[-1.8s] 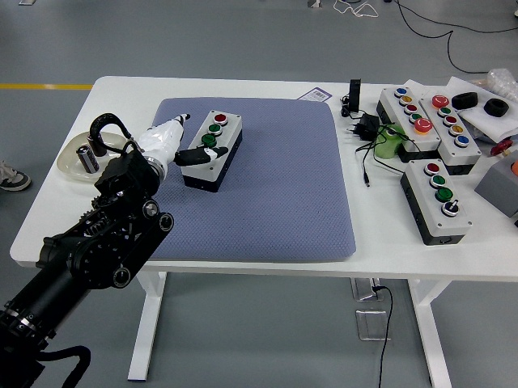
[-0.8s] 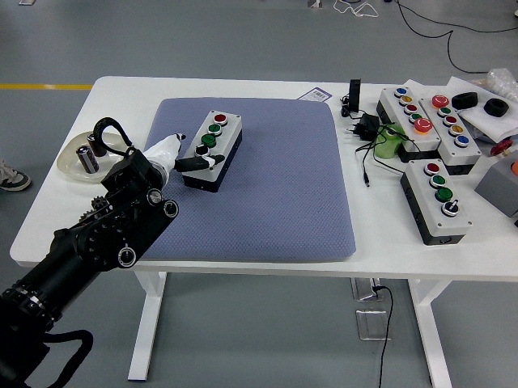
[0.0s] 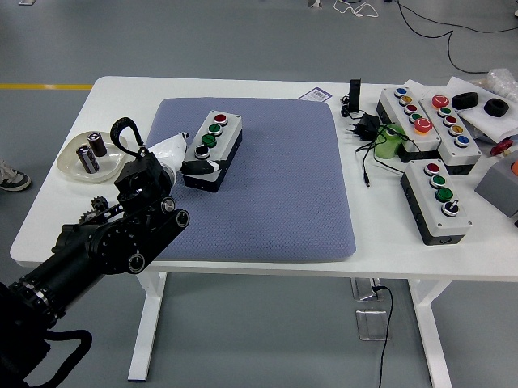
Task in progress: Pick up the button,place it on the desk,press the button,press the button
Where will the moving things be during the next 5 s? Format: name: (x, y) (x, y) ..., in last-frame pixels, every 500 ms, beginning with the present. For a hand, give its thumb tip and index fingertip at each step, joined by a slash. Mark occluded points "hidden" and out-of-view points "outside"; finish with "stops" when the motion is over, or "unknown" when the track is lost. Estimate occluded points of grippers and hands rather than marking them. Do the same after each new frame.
white and black robot hand: (227, 163)/(189, 135) (231, 169)/(193, 141) (223, 166)/(187, 133) (220, 165)/(187, 127) (223, 169)/(189, 128) (217, 166)/(181, 124) (214, 166)/(181, 124) (210, 170)/(185, 130) (210, 170)/(187, 132) (210, 172)/(186, 134) (216, 170)/(195, 132)
human hand with watch on the right: outside outside outside outside outside outside outside outside (56, 15)/(71, 19) (100, 44)/(110, 50) (161, 66)/(177, 74)

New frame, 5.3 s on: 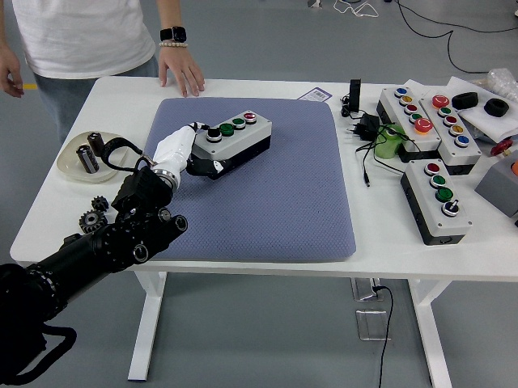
grey four-button control box: (231, 144) (262, 159) (284, 174) (292, 179) (290, 186) (287, 181) (285, 182) stops
white and black robot hand: (227, 165)/(208, 127) (252, 177)/(240, 139) (266, 189)/(258, 150) (272, 193)/(267, 154) (270, 204)/(269, 162) (267, 199)/(265, 157) (263, 201)/(261, 154) (257, 195)/(252, 141) (270, 171)/(268, 114) (292, 135)/(304, 93) (293, 141)/(309, 130)
human hand on the left: (21, 89)/(20, 97) (17, 85)/(15, 93) (14, 87)/(13, 95) (12, 86)/(11, 95) (15, 86)/(14, 95) (55, 85)/(49, 93) (99, 86)/(89, 91) stops
human hand with watch on the right: (163, 85)/(185, 96) (153, 86)/(184, 96) (152, 86)/(184, 96) (152, 86)/(184, 96) (168, 84)/(190, 95) (255, 98)/(263, 100) (272, 98)/(278, 102) stops

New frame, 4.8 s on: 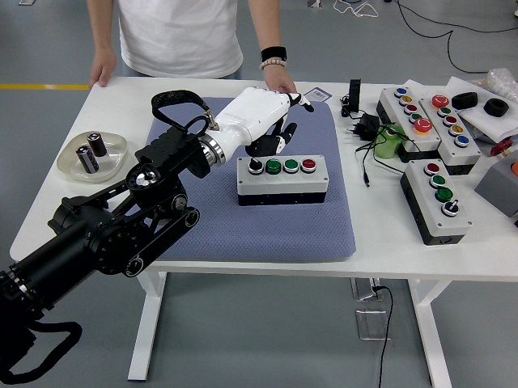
white and black robot hand: (295, 125)/(312, 111) (289, 159)/(304, 151) (283, 168)/(297, 159) (279, 173)/(292, 161) (284, 162)/(298, 151) (286, 165)/(302, 153) (289, 168)/(304, 157) (286, 169)/(299, 161) (286, 172)/(300, 164) (289, 173)/(302, 165) (285, 170)/(298, 162)
human hand with watch on the right: (270, 99)/(275, 103) (271, 99)/(275, 104) (271, 99)/(275, 104) (271, 99)/(275, 104) (271, 99)/(275, 104) (271, 99)/(275, 104) (271, 99)/(275, 104) (271, 99)/(275, 104) (271, 99)/(275, 104) (293, 97)/(305, 108) (310, 154)/(327, 170)

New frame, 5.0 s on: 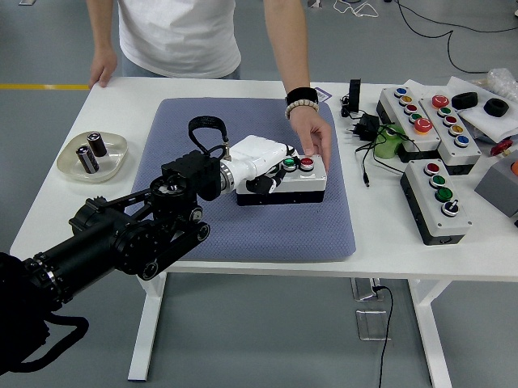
white and black robot hand: (285, 170)/(298, 162) (286, 169)/(299, 162) (289, 171)/(301, 162) (286, 172)/(298, 163) (285, 171)/(297, 162) (294, 155)/(309, 148) (266, 111)/(273, 87) (188, 61)/(193, 62) (104, 73)/(120, 79) (51, 93)/(76, 100) (50, 99)/(72, 106)
human hand with watch on the right: (310, 154)/(327, 170) (310, 156)/(327, 172) (301, 155)/(319, 170) (301, 157)/(318, 172) (302, 158)/(317, 173) (314, 158)/(323, 162) (92, 58)/(88, 55) outside outside outside outside

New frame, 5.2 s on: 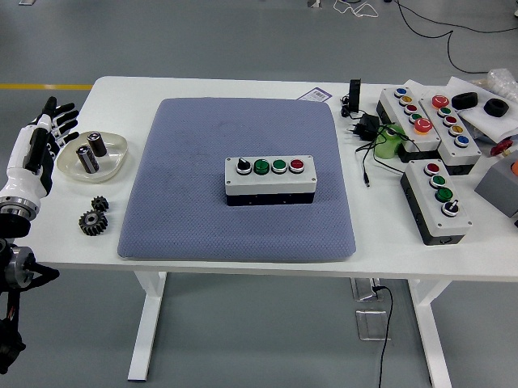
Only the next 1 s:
white and black robot hand: (53, 98)/(74, 105) (44, 99)/(63, 108) (44, 107)/(61, 116)

